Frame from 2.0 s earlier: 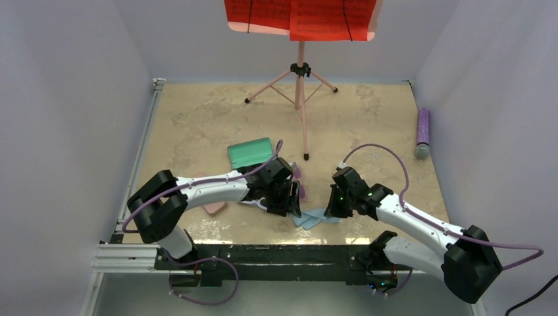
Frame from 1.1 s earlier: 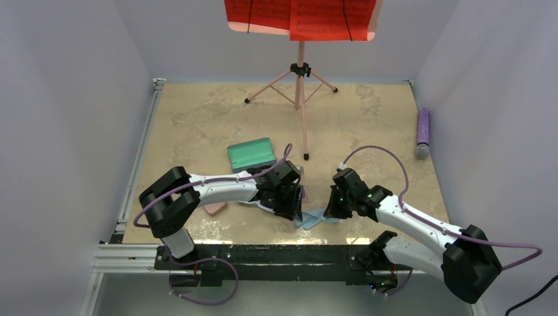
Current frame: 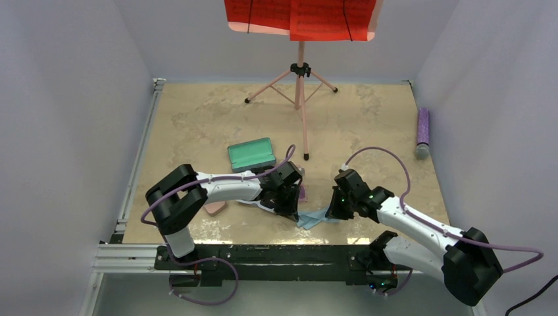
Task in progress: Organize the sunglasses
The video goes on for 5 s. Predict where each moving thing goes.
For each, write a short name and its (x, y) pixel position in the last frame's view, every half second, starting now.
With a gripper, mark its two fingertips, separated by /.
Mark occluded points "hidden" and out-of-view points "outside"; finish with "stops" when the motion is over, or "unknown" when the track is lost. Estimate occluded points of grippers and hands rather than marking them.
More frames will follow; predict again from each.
robot's left gripper: (297, 220)/(297, 220) (297, 217)/(297, 217) (301, 217)/(301, 217) (301, 217)/(301, 217) (288, 217)/(288, 217) (279, 224)/(279, 224) (282, 199)/(282, 199) (284, 203)/(284, 203) (282, 213)/(282, 213) (283, 217)/(283, 217) (279, 217)/(289, 221)
robot's right gripper: (327, 215)/(327, 215) (321, 214)/(327, 216) (321, 222)/(327, 224) (321, 219)/(321, 219) (316, 221)/(316, 221) (313, 228)/(313, 228) (314, 210)/(314, 210) (314, 208)/(314, 208) (318, 218)/(318, 218) (318, 220)/(318, 220) (318, 222)/(320, 223)

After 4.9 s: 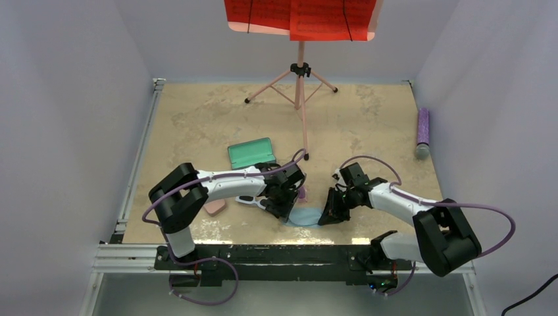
robot's left gripper: (280, 217)/(287, 220) (277, 213)/(300, 221) (278, 215)/(302, 220) (278, 219)/(301, 221) (280, 218)/(294, 219) (286, 217)/(287, 218) (291, 219)/(291, 219) (290, 218)/(290, 218) (286, 217)/(286, 217) (286, 217)/(286, 217) (279, 213)/(279, 213)
robot's right gripper: (319, 222)/(319, 223) (319, 219)/(324, 221) (319, 219)/(326, 221) (319, 220)/(326, 222) (329, 213)/(337, 216) (330, 212)/(338, 215) (322, 216)/(330, 217) (319, 217)/(326, 217) (318, 219)/(325, 220) (319, 220)/(320, 220) (312, 207)/(312, 207)

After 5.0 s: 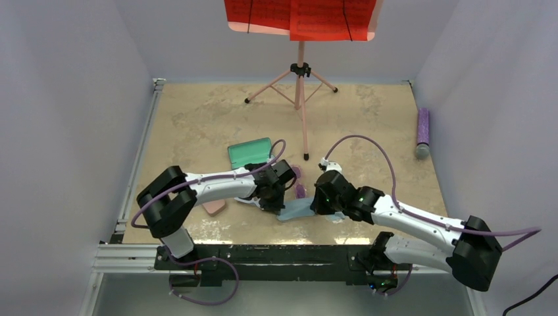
flat light blue cleaning cloth: (296, 209) (274, 174) (259, 150) (258, 157) (258, 166) (257, 170) (256, 171) (254, 172) stops
robot's left gripper: (279, 212)/(279, 212) (263, 181)/(263, 181) (243, 152)/(243, 152) (244, 161)/(244, 161) (244, 170)/(244, 170) (240, 173)/(240, 173) (238, 172)/(238, 172) (229, 174)/(252, 167) (228, 175)/(252, 168) (229, 178)/(253, 171) (221, 176)/(243, 167)
robot's right gripper: (312, 207)/(312, 207) (290, 169)/(290, 169) (274, 138)/(274, 138) (270, 149)/(270, 149) (273, 158)/(273, 158) (271, 164)/(271, 164) (272, 168)/(272, 168) (267, 168)/(272, 167) (267, 165)/(274, 164) stops

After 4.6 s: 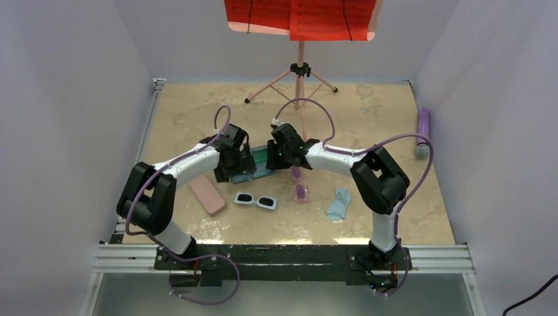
flat light blue cleaning cloth: (252, 173) (252, 172) (253, 171) (258, 170) (267, 167) (272, 160) (262, 145) (252, 113) (245, 113) (251, 128) (251, 129)
green glasses case: (251, 164) (251, 164) (252, 163) (257, 162) (262, 159) (266, 156) (257, 142) (248, 109) (240, 110) (245, 125) (246, 127)
robot's left gripper: (229, 180)/(252, 172) (222, 171)/(244, 164) (226, 162)/(247, 159) (236, 157)/(256, 156) (244, 159)/(252, 159) (251, 163)/(254, 164) (235, 149)/(240, 149) (221, 119)/(226, 120) (213, 116)/(218, 117) (222, 139)/(227, 139) (223, 138)/(228, 138)
robot's right gripper: (268, 166)/(273, 166) (270, 167)/(276, 166) (272, 165)/(277, 163) (273, 165)/(278, 163) (276, 166)/(280, 163) (276, 166)/(281, 163) (277, 161)/(282, 158) (277, 147)/(282, 144) (273, 137)/(277, 133) (262, 148)/(266, 146) (258, 142)/(263, 142)

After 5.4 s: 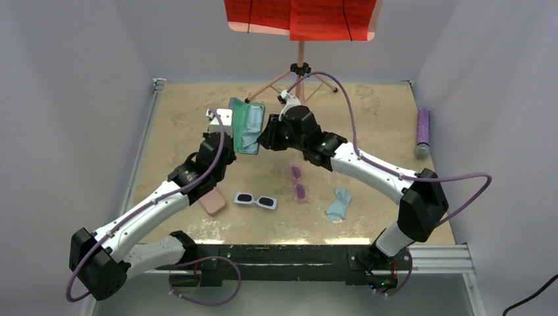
flat light blue cleaning cloth: (251, 128) (252, 130) (252, 131) (252, 134) (252, 134) (252, 134) (253, 135) (254, 151) (256, 168) (258, 170) (259, 172)
green glasses case: (246, 127) (247, 128) (247, 129) (247, 132) (247, 132) (247, 133) (247, 133) (249, 150) (250, 166) (252, 168) (253, 170)
robot's left gripper: (224, 138)/(228, 139) (224, 140)/(229, 140) (224, 140)/(229, 140) (225, 142)/(230, 142) (225, 142)/(230, 142) (225, 142)/(230, 142) (227, 143)/(231, 143) (227, 159)/(231, 159) (231, 175)/(235, 175) stops
robot's right gripper: (258, 139)/(263, 139) (259, 137)/(264, 137) (259, 138)/(264, 138) (260, 137)/(261, 137) (258, 140)/(258, 140) (256, 146)/(256, 146) (253, 148)/(260, 149) (284, 167)/(299, 167) (291, 179)/(304, 177) stops

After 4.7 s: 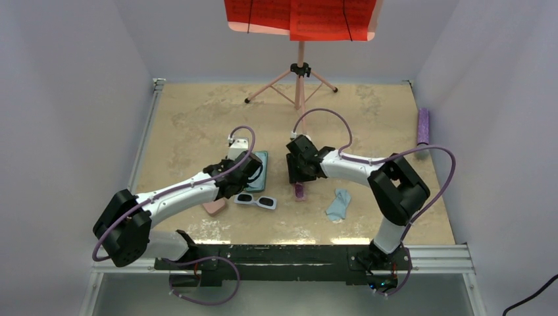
flat light blue cleaning cloth: (258, 170) (259, 173) (264, 172) (268, 171) (271, 169) (271, 167) (271, 166) (270, 165) (269, 163) (269, 161) (270, 159)
green glasses case: (253, 168) (254, 171) (258, 170) (263, 169) (266, 167) (266, 165) (266, 164) (266, 163) (265, 161) (264, 159) (264, 157)
pink sunglasses with purple lenses: (298, 182) (292, 174) (283, 171) (273, 167) (272, 166) hidden hidden hidden (270, 160) (269, 158) (269, 156)
robot's left gripper: (233, 177)/(237, 177) (235, 179)/(239, 179) (243, 176)/(247, 176) (246, 176)/(250, 176) (248, 175)/(252, 175) (248, 173)/(252, 173) (247, 172)/(251, 172) (246, 170)/(250, 171) (246, 169)/(250, 169) stops
robot's right gripper: (292, 180)/(302, 179) (286, 169)/(296, 170) (262, 164)/(271, 166) (263, 164)/(272, 166) (268, 162)/(277, 164) (268, 162)/(278, 163) (267, 155)/(280, 157) (264, 158)/(275, 160) (265, 166)/(271, 167) stops

